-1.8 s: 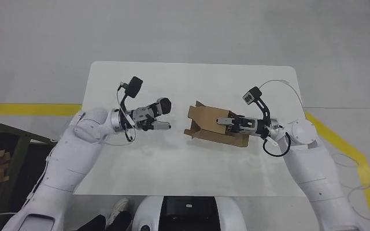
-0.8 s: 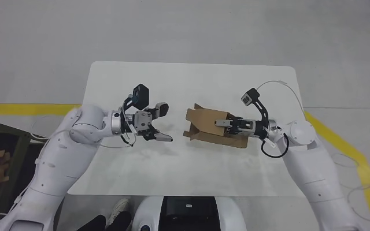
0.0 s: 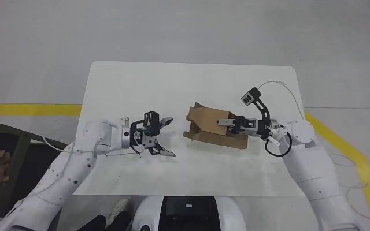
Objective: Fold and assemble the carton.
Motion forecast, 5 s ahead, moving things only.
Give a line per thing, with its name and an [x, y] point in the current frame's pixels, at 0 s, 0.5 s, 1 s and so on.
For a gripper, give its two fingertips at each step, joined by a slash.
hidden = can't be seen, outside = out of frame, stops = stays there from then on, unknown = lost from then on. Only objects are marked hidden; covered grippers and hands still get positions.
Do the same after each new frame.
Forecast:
brown cardboard carton: [213, 126] [209, 128] [208, 131] [207, 133] [207, 134] [208, 135] [208, 136] [209, 137] stops
robot's left gripper: [172, 119]/[175, 157] [185, 124]/[183, 164] [191, 124]/[187, 165] [193, 124]/[188, 165] [192, 124]/[188, 164] [194, 131]/[192, 156] [192, 129]/[190, 150] [194, 134]/[193, 143] [199, 138]/[198, 147] [197, 133]/[197, 144] [176, 116]/[177, 123]
robot's right gripper: [217, 122]/[217, 122] [212, 125]/[212, 125] [209, 128]/[209, 128] [206, 133]/[206, 133] [208, 133]/[207, 133] [208, 133]/[208, 133] [209, 135]/[209, 135] [208, 136]/[208, 136] [209, 135]/[209, 135] [210, 134]/[210, 134] [210, 138]/[210, 138]

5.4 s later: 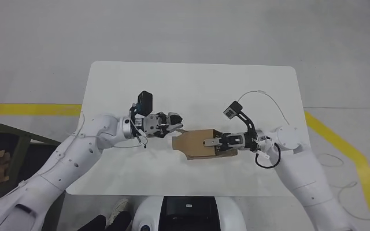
brown cardboard carton: [204, 144] [206, 140] [208, 138] [210, 137] [209, 139] [209, 141] [208, 141] [210, 139] [209, 139] [209, 139] [207, 141]
robot's left gripper: [182, 118]/[183, 127] [190, 129]/[191, 138] [192, 126]/[192, 134] [171, 102]/[175, 136] [177, 104]/[182, 142] [173, 106]/[180, 139] [175, 109]/[180, 139] [175, 107]/[179, 135] [173, 107]/[179, 135] [175, 111]/[181, 137] [177, 116]/[182, 142]
robot's right gripper: [203, 143]/[203, 143] [205, 139]/[204, 139] [206, 138]/[206, 138] [211, 134]/[211, 134] [206, 137]/[206, 137] stops

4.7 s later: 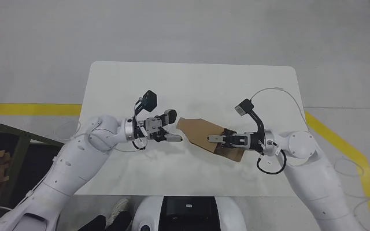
brown cardboard carton: [210, 139] [205, 142] [203, 142] [201, 149] [199, 157] [200, 153] [200, 151] [198, 154] [208, 146] stops
robot's left gripper: [176, 114]/[181, 140] [181, 116]/[186, 143] [181, 115]/[186, 142] [166, 108]/[172, 132] [179, 114]/[184, 141] [178, 110]/[183, 137] [179, 115]/[183, 145] [183, 114]/[187, 143] [165, 107]/[170, 135] [169, 112]/[176, 142] [172, 114]/[180, 143]
robot's right gripper: [207, 138]/[207, 138] [201, 142]/[201, 142] [200, 142]/[200, 142] [202, 153]/[202, 153] [197, 158]/[197, 158] [199, 154]/[199, 154] [199, 152]/[199, 152] [196, 155]/[196, 155] [203, 146]/[203, 146] stops

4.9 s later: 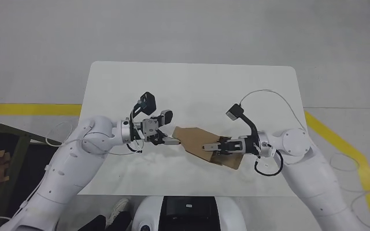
brown cardboard carton: [208, 147] [208, 145] [205, 145] [203, 146] [203, 148] [204, 152] [205, 156] [206, 156] [204, 157] [203, 157] [206, 152]
robot's left gripper: [172, 115]/[180, 143] [174, 115]/[180, 144] [178, 117]/[184, 147] [182, 119]/[187, 150] [167, 114]/[173, 142] [165, 115]/[172, 146] [170, 117]/[177, 147] [176, 120]/[181, 151] [182, 121]/[186, 153] [185, 121]/[188, 153] [174, 119]/[180, 149]
robot's right gripper: [203, 147]/[203, 147] [203, 145]/[203, 145] [198, 147]/[198, 147] [197, 146]/[197, 146] [205, 143]/[205, 143] [201, 154]/[201, 154] [202, 158]/[202, 158] [201, 158]/[201, 158] [199, 160]/[199, 160] [198, 159]/[198, 159] [201, 155]/[201, 155]

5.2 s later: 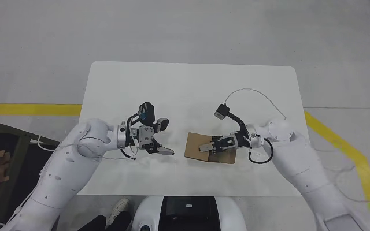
brown cardboard carton: [208, 149] [200, 146] [198, 142] [196, 142] [196, 141] stops
robot's left gripper: [168, 122]/[173, 155] [159, 126]/[164, 159] [157, 125]/[163, 159] [163, 127]/[172, 161] [173, 126]/[185, 160] [177, 122]/[186, 155] [177, 118]/[182, 153] [181, 119]/[187, 152] [184, 120]/[188, 154] stops
robot's right gripper: [199, 149]/[199, 149] [189, 144]/[189, 144] [187, 139]/[190, 142] [202, 130]/[202, 137] [223, 142]/[216, 143] [224, 155]/[217, 156] [214, 150]/[207, 152] [207, 144]/[202, 145] [202, 140]/[197, 143] [197, 144]/[194, 145] [210, 132]/[206, 136]

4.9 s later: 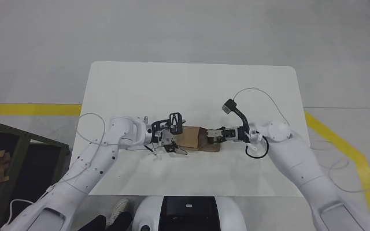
robot's right gripper: [208, 134]/[205, 137] [207, 128]/[205, 130] [203, 138]/[204, 137] [204, 134]/[201, 139] [199, 138]/[196, 142] [194, 142]/[192, 145] [191, 142]/[190, 144] [192, 138]/[192, 141] [191, 136]/[189, 140] [190, 138]/[187, 144] [194, 134]/[192, 140]

